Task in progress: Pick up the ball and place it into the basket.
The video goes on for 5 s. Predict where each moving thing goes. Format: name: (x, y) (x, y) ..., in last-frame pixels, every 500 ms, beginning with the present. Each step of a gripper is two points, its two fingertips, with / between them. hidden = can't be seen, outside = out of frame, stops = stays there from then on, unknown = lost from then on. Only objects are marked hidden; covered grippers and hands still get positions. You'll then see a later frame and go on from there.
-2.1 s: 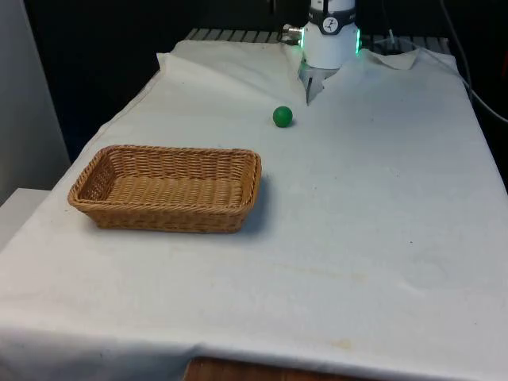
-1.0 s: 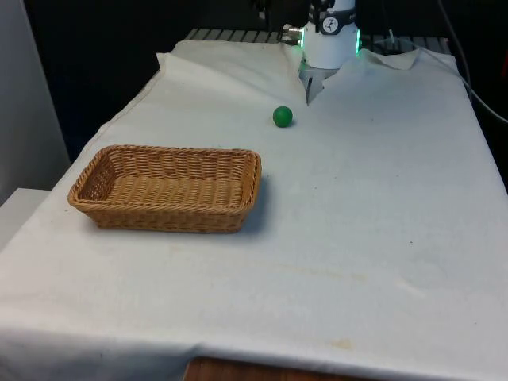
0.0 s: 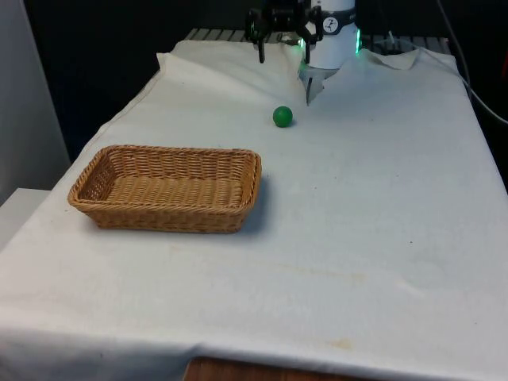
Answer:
green ball: (283, 117) (283, 117) (283, 117) (283, 117) (283, 117) (283, 117) (283, 117) (283, 117) (278, 116) (276, 112) (277, 105)
black two-finger gripper: (262, 61)/(307, 63) (260, 79)/(304, 83) (258, 91)/(302, 96) (256, 98)/(298, 104) (254, 103)/(296, 109) (253, 106)/(296, 113) (254, 107)/(296, 115) (255, 108)/(297, 116) (260, 116)/(291, 122) (263, 118)/(286, 122) (265, 111)/(288, 114)

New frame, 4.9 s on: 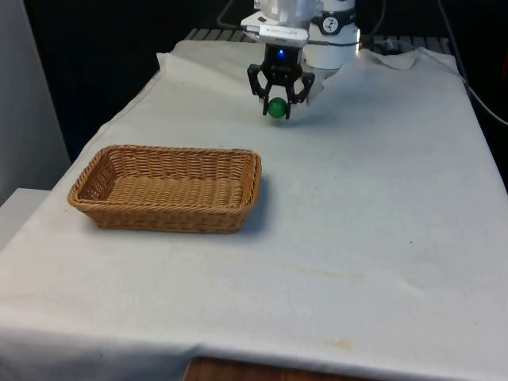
green ball: (277, 108) (279, 93) (279, 79) (274, 72) (267, 78) (255, 92) (250, 113) (237, 137) (227, 148) (213, 165) (208, 177)
black two-finger gripper: (264, 113)/(287, 117) (267, 100)/(291, 102) (265, 87)/(291, 90) (259, 81)/(287, 83) (251, 88)/(280, 90) (240, 102)/(270, 103) (235, 123)/(264, 125) (222, 147)/(252, 148) (211, 157)/(240, 160) (197, 173)/(226, 177) (186, 178)/(224, 185)

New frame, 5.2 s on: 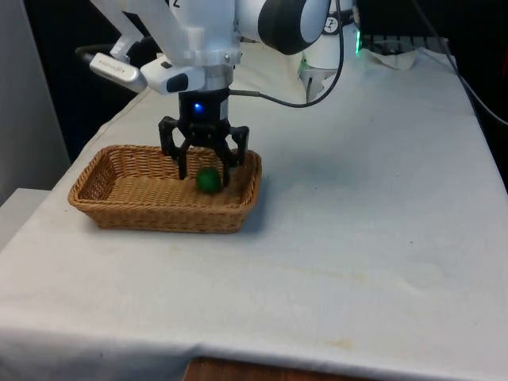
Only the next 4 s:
green ball: (209, 180) (187, 172) (159, 171) (151, 171) stops
black two-finger gripper: (182, 178)/(225, 185) (177, 167)/(231, 176) (182, 138)/(237, 146) (204, 119)/(260, 123) (239, 118)/(296, 119) (274, 117)/(331, 116) (295, 113)/(352, 111) (309, 107)/(366, 106) (320, 102)/(376, 102)

